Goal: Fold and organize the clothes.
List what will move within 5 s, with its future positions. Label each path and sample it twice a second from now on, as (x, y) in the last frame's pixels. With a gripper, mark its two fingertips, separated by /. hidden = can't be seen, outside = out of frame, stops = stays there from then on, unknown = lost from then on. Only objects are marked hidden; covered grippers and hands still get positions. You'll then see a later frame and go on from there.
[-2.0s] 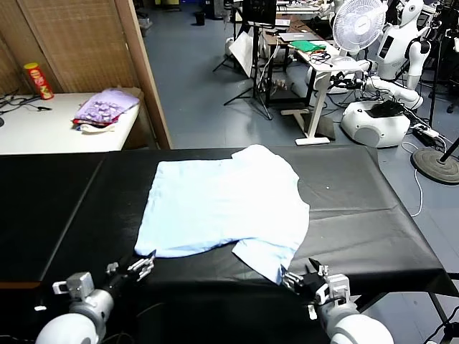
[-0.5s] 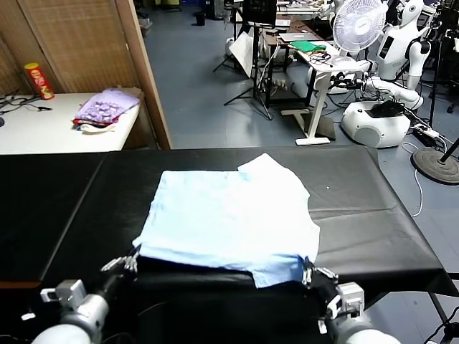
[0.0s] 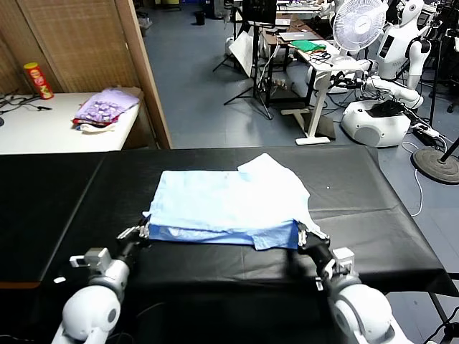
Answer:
light blue T-shirt: (234, 205) (233, 200) (233, 200) (233, 200) (233, 200) (233, 200) (233, 200) (231, 211) (224, 229) stops
robot's left gripper: (151, 215)/(153, 215) (149, 214)/(154, 214) (135, 227)/(161, 226) (137, 230)/(163, 229) (134, 231)/(161, 230) (139, 233)/(164, 230) (150, 236)/(160, 234) (141, 246)/(143, 246) (123, 269)/(139, 269) (126, 226)/(154, 226) (141, 196)/(165, 195)
robot's right gripper: (293, 208)/(291, 209) (303, 210)/(290, 213) (323, 224)/(296, 230) (315, 219)/(289, 226) (311, 208)/(286, 214) (317, 227)/(294, 231) (306, 236)/(304, 236) (307, 257)/(305, 258) (320, 257)/(295, 265) (312, 188)/(285, 194) (286, 173)/(264, 178)

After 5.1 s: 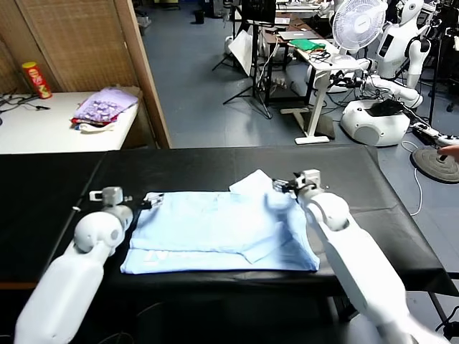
light blue T-shirt: (224, 229) (224, 228) (224, 228) (223, 229) (222, 236) (222, 241) (222, 242) (222, 242) (221, 242) (216, 238) (214, 237)
robot's left gripper: (142, 195)/(165, 194) (145, 197)/(164, 195) (155, 193)/(157, 193) (148, 194)/(150, 194) (143, 212)/(145, 212) (137, 229)/(140, 230) (128, 235)/(142, 237) (128, 221)/(154, 220) (138, 224)/(155, 221) (137, 218)/(139, 218) (124, 216)/(140, 215)
robot's right gripper: (281, 175)/(260, 180) (269, 179)/(254, 182) (266, 174)/(264, 174) (281, 186)/(279, 187) (283, 207)/(281, 208) (280, 223)/(278, 224) (293, 224)/(274, 230) (306, 205)/(280, 210) (301, 208)/(284, 211) (292, 209)/(290, 209) (302, 202)/(283, 204)

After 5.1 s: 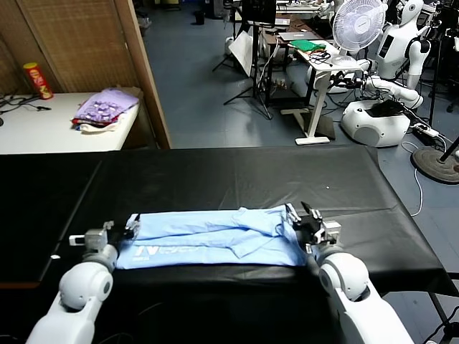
light blue T-shirt: (214, 237) (214, 237) (203, 237) (177, 236) stops
robot's left gripper: (120, 217)/(142, 216) (114, 236)/(140, 230) (135, 242)/(139, 241) (97, 236)/(100, 236) (86, 219)/(89, 219) (176, 215)/(178, 216) (195, 220)/(198, 220) (209, 217)/(224, 217) (160, 217)/(185, 214) (132, 231)/(151, 220) (141, 232)/(148, 227)
robot's right gripper: (306, 201)/(282, 204) (302, 199)/(276, 203) (301, 200)/(275, 204) (302, 196)/(276, 200) (304, 199)/(278, 203) (310, 201)/(283, 204) (307, 202)/(280, 206) (298, 205)/(272, 210) (283, 209)/(258, 216) stops

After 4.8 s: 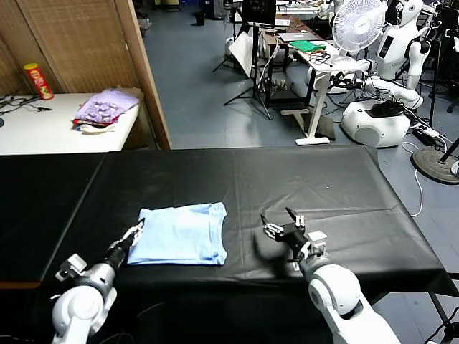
light blue T-shirt: (179, 235) (175, 234) (133, 224) (113, 216) (166, 222) (176, 226) (177, 226) (181, 223) stops
robot's left gripper: (135, 235)/(148, 223) (137, 225)/(139, 224) (79, 205)/(83, 205) (111, 189)/(114, 190) (206, 206)/(214, 208) (200, 191)/(228, 200) (166, 198)/(196, 204) (141, 207)/(171, 209) (136, 222)/(166, 222) (111, 242)/(143, 241) (101, 269)/(133, 268)
robot's right gripper: (283, 209)/(258, 216) (286, 209)/(260, 215) (288, 207)/(263, 213) (291, 211)/(265, 217) (283, 214)/(258, 221) (253, 217)/(231, 220) (223, 210)/(214, 210) (224, 197)/(217, 201) (275, 191)/(251, 204) (311, 224)/(282, 234) (317, 249)/(286, 255)

